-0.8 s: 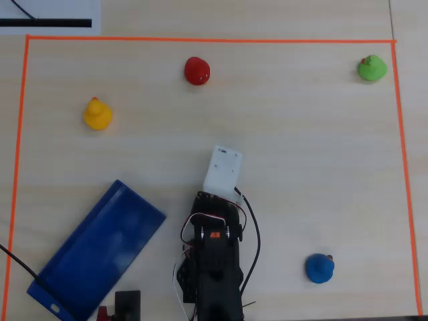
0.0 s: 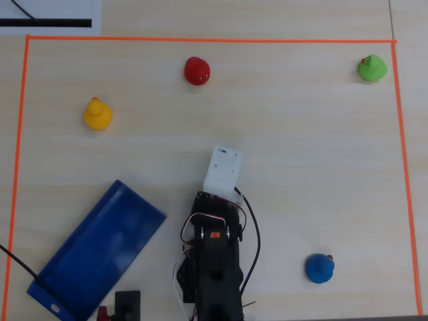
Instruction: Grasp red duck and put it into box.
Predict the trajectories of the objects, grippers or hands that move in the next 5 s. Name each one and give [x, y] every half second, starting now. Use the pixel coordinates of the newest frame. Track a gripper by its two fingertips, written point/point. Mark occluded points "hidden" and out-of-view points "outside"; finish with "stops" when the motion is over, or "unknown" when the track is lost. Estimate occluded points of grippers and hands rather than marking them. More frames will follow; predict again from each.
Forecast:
gripper: [212, 198]/[211, 198] [212, 198]/[211, 198] [212, 198]/[211, 198] [212, 198]/[211, 198] [212, 198]/[208, 197] [225, 113]/[199, 102] [217, 76]/[190, 60] [218, 78]/[193, 63] [212, 76]/[187, 61] [212, 76]/[208, 73] [159, 165]/[153, 164]

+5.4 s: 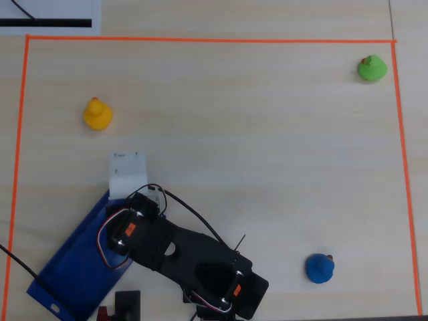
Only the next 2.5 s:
gripper: [138, 219]/[132, 220] [123, 228]/[107, 229] [186, 110]/[186, 110] [201, 164]/[201, 164] [207, 185]/[207, 185] [208, 198]/[208, 198]

